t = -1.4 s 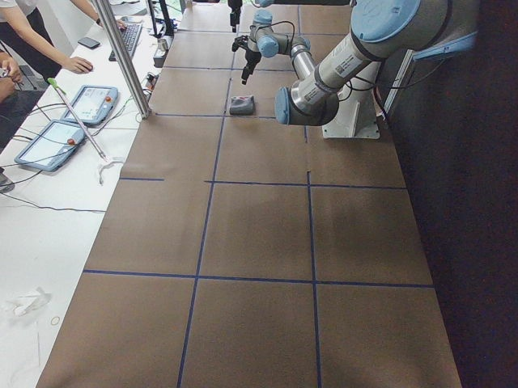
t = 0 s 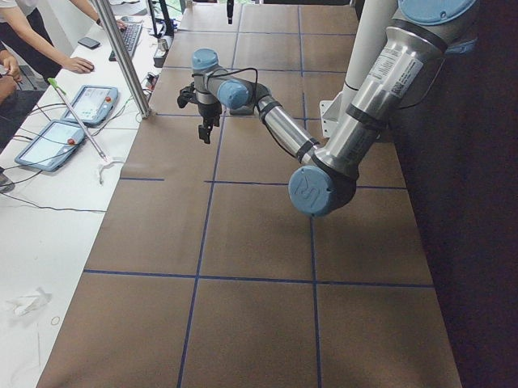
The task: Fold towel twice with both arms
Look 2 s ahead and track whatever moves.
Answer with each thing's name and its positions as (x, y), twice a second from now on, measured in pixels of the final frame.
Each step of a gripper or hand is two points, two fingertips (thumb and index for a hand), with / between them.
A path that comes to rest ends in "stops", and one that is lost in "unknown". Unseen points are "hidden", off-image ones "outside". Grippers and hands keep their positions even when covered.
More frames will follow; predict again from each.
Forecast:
human hand on the right: (121, 30)/(126, 28) (120, 30)/(126, 28) (120, 30)/(126, 28) (117, 30)/(123, 29) (106, 32)/(112, 33)
robot's left gripper: (208, 143)/(216, 128) (212, 183)/(220, 163) (202, 238)/(213, 215) (206, 285)/(217, 257) (209, 292)/(219, 263)
robot's right gripper: (230, 25)/(231, 17) (236, 8)/(236, 1) (242, 3)/outside stops

